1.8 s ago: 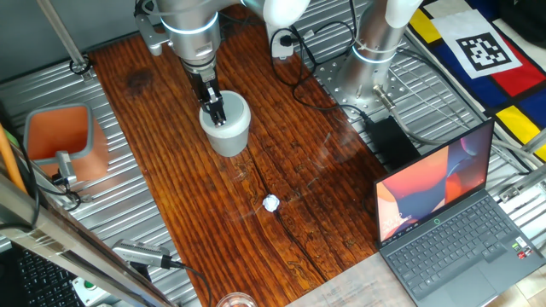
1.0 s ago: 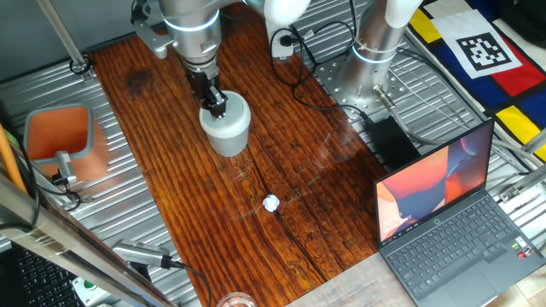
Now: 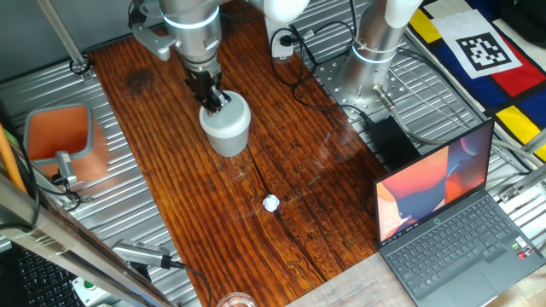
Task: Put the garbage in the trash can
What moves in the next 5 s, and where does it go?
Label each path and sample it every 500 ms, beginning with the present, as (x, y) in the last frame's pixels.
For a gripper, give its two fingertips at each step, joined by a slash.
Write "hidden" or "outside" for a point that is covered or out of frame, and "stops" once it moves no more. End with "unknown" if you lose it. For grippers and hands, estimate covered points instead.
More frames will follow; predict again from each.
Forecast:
gripper: (212, 115)/(212, 115) (207, 132)/(207, 132) (206, 134)/(206, 134) (205, 134)/(205, 134) (205, 134)/(205, 134) (206, 134)/(206, 134) (229, 158)/(228, 157) (256, 195)/(244, 189) (263, 200)/(250, 193) (267, 201)/(255, 194) (270, 202)/(252, 192)

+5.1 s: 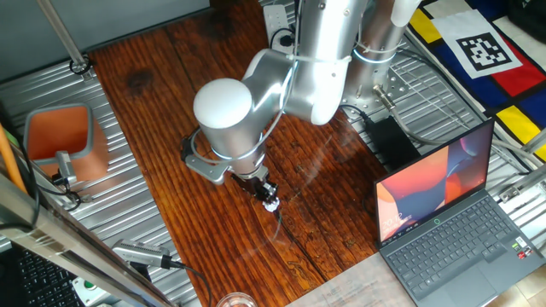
white crumpled paper ball: (271, 203) (271, 203) (271, 203) (271, 202) (268, 198) (265, 194) (256, 184) (244, 170) stops
gripper: (269, 202)/(252, 192) (267, 199)/(255, 194) (271, 200)/(251, 193) (278, 205)/(259, 197) (279, 206)/(261, 198) (271, 198)/(261, 193) (258, 185)/(251, 182) (244, 168)/(237, 165) stops

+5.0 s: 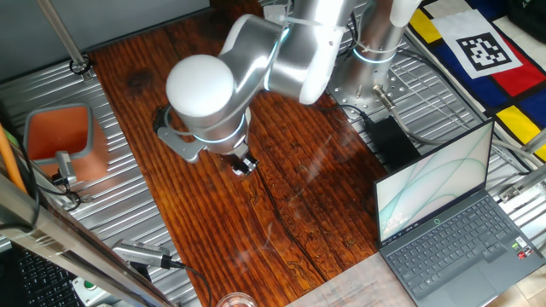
white crumpled paper ball: (241, 167) (234, 142) (232, 134) (231, 126) (229, 119) (229, 119) (229, 119) (227, 119) (220, 117) (213, 115) (209, 114)
gripper: (243, 168)/(237, 163) (237, 147)/(230, 144) (232, 124)/(225, 121) (232, 120)/(224, 117) (232, 120)/(225, 118) (232, 120)/(225, 118) (232, 120)/(225, 117) (232, 121)/(225, 118) (222, 113)/(214, 111) (217, 112)/(210, 111) (212, 115)/(204, 114)

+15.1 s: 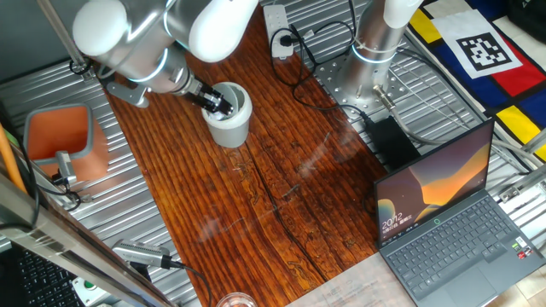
gripper: (228, 112)/(211, 105) (225, 111)/(208, 102) (221, 110)/(212, 106) (215, 111)/(215, 111) (216, 113)/(216, 113) (216, 114)/(216, 114) (217, 112)/(217, 112) (215, 114)/(215, 114) (216, 113)/(216, 113) (220, 106)/(220, 106) (226, 102)/(226, 102)

